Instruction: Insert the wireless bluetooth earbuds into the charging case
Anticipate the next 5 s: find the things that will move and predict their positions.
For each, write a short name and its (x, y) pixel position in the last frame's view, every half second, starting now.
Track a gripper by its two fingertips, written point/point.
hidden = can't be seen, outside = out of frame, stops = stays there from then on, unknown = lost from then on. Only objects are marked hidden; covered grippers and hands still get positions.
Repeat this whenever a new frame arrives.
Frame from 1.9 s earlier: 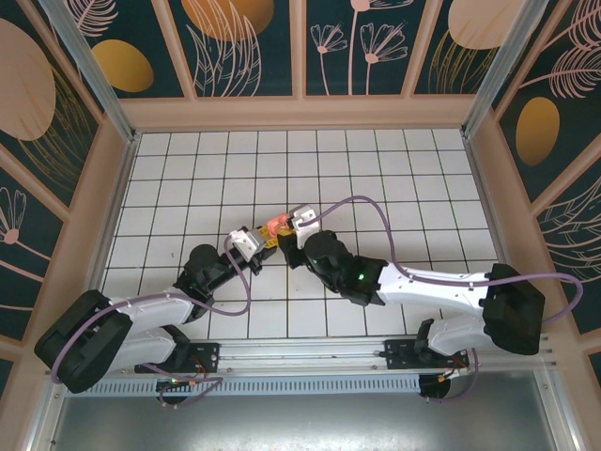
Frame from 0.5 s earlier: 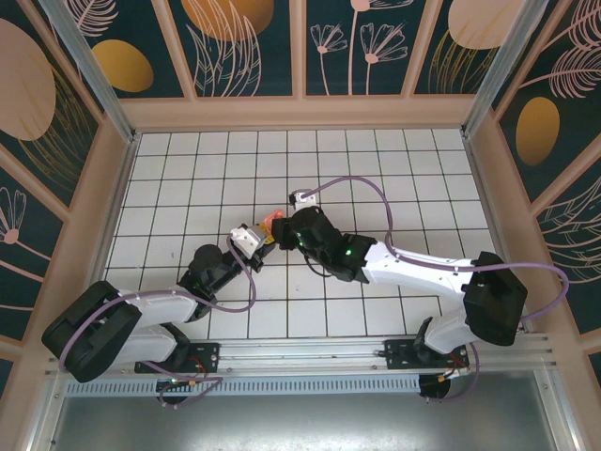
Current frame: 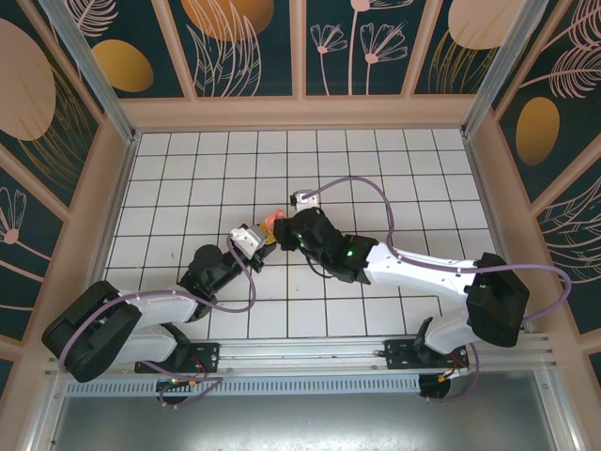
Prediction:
coral rectangular charging case: (276, 222) (278, 223) (281, 225) (284, 225) (285, 225) (287, 227) stops
robot's left gripper: (274, 228)/(277, 231) (275, 229)/(278, 233) (279, 232)/(282, 236) (282, 231)/(285, 235) (283, 231)/(286, 235) (286, 235)/(289, 239) (288, 234)/(290, 239) (288, 238)/(290, 242) stops
robot's right gripper: (278, 222)/(284, 221) (280, 224)/(286, 222) (284, 229)/(290, 227) (284, 233)/(289, 229) (282, 234)/(288, 230) (282, 236)/(289, 229) (287, 234)/(297, 224) (322, 223)/(333, 219) (360, 244)/(371, 246) (357, 268)/(368, 270) (353, 264)/(363, 266)

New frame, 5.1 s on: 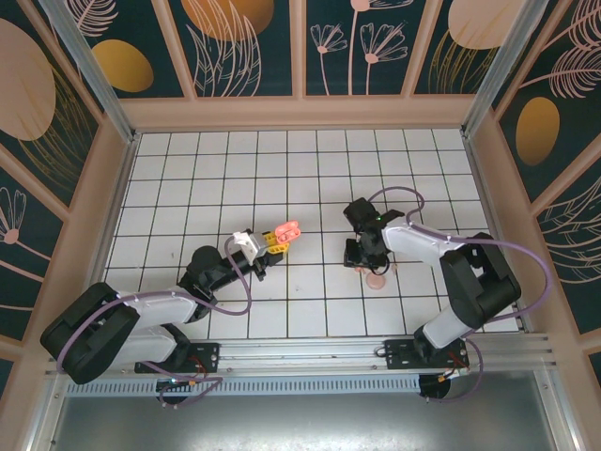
coral earbud: (359, 270) (358, 272) (357, 272) (356, 272) (356, 272) (355, 268) (355, 265) hidden (303, 222) (302, 223) (300, 225)
robot's right gripper: (351, 264)/(362, 265) (349, 269)/(361, 269) (348, 267)/(360, 267) (349, 268)/(360, 267) (349, 268)/(358, 268) (350, 269)/(358, 269) (346, 249)/(353, 248) (315, 224)/(322, 220) (305, 218)/(312, 212) (298, 222)/(305, 216) (296, 227)/(305, 219)

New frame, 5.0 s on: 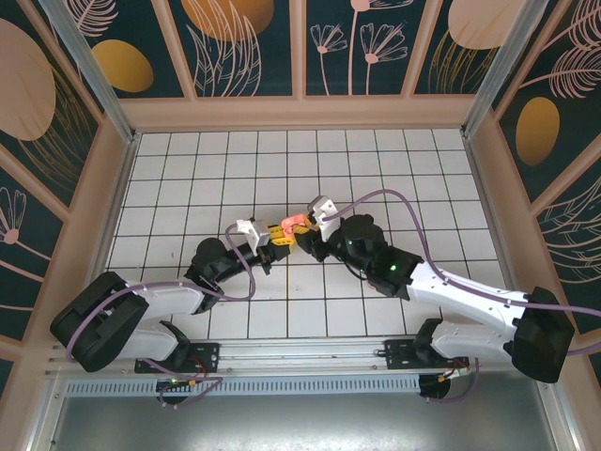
coral rectangular charging case: (294, 225) (295, 226) (294, 230) (296, 231) (304, 233) (311, 239) (313, 243) (311, 246) stops
robot's left gripper: (293, 232)/(295, 236) (294, 233)/(296, 237) (297, 239)/(298, 243) (296, 238)/(298, 243) (301, 230)/(303, 233) (309, 244)/(311, 244) (310, 249)/(313, 248) (305, 251)/(314, 249) (292, 250)/(306, 248) (277, 243)/(292, 244) (271, 252)/(285, 254)
robot's right gripper: (296, 227)/(305, 219) (303, 219)/(316, 206) (298, 225)/(308, 214) (300, 233)/(304, 223) (332, 210)/(344, 210) (343, 222)/(355, 224) (344, 224)/(356, 226) (345, 223)/(357, 225) (346, 227)/(359, 230) (352, 246)/(368, 249) (366, 271)/(385, 275)

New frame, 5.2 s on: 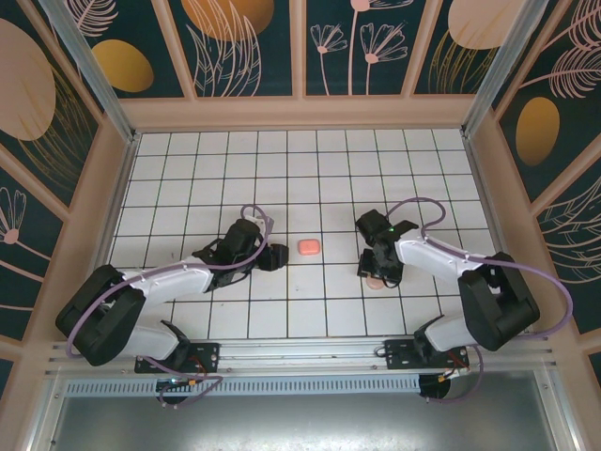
light pink round charging case: (376, 280) (374, 280) (373, 280) hidden (301, 231) (299, 232) (297, 232) (298, 230) (300, 232) (300, 236) (298, 237)
robot's left gripper: (271, 250)/(286, 252) (270, 251)/(285, 253) (276, 248)/(290, 253) (289, 237)/(299, 249) (291, 233)/(300, 244) (293, 233)/(299, 240) (294, 235)/(296, 238) (295, 237)/(297, 240) (297, 237)/(297, 240) (296, 242)/(296, 245) (295, 242)/(295, 245)
robot's right gripper: (367, 273)/(386, 278) (366, 279)/(383, 282) (354, 266)/(369, 268) (306, 228)/(317, 227) (294, 229)/(303, 227) (291, 232)/(299, 230) (293, 233)/(305, 229) (322, 223)/(332, 215) (327, 234)/(332, 220) (325, 239)/(326, 223) (312, 243)/(311, 227)

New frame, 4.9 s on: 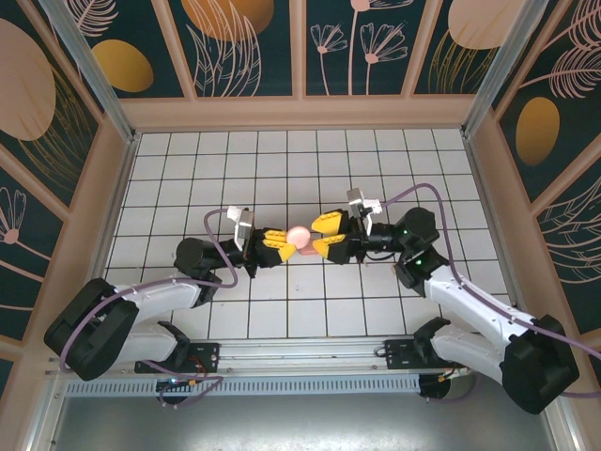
light pink round charging case: (299, 237) (298, 238) (298, 239) (298, 242) (298, 245) stops
robot's left gripper: (295, 242)/(295, 245) (295, 243)/(294, 246) (295, 241)/(294, 250) (294, 236)/(297, 253) (296, 246)/(299, 263) (296, 245)/(298, 259) (297, 250)/(297, 257) (297, 250)/(297, 256) (297, 249)/(298, 255) (297, 249)/(297, 255) (291, 253)/(292, 258)
robot's right gripper: (314, 243)/(313, 227) (306, 241)/(304, 228) (303, 239)/(302, 233) (305, 236)/(305, 230) (302, 246)/(303, 240) (302, 250)/(303, 244) (302, 252)/(302, 242) (304, 251)/(305, 236) (303, 252)/(305, 236) (310, 233)/(315, 219) (320, 220)/(329, 209)

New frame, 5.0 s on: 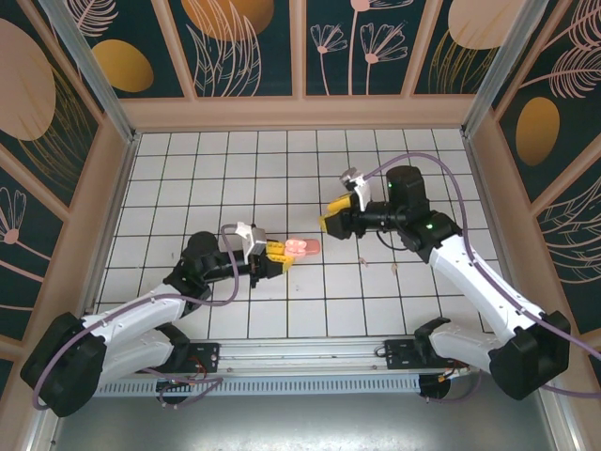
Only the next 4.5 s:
light pink round charging case: (296, 248) (287, 250) (286, 249) (285, 247) (284, 246) (289, 246) (291, 243) (291, 241) stops
light pink earbud: (394, 269) (394, 269) (394, 269) (394, 269) (393, 269) hidden hidden (298, 243) stops
robot's right gripper: (320, 220)/(328, 209) (359, 238)/(373, 239) (385, 256)/(398, 258) (389, 265)/(396, 266) (388, 264)/(392, 265) (345, 232)/(348, 233) (317, 225)/(320, 224) (299, 235)/(301, 233) stops

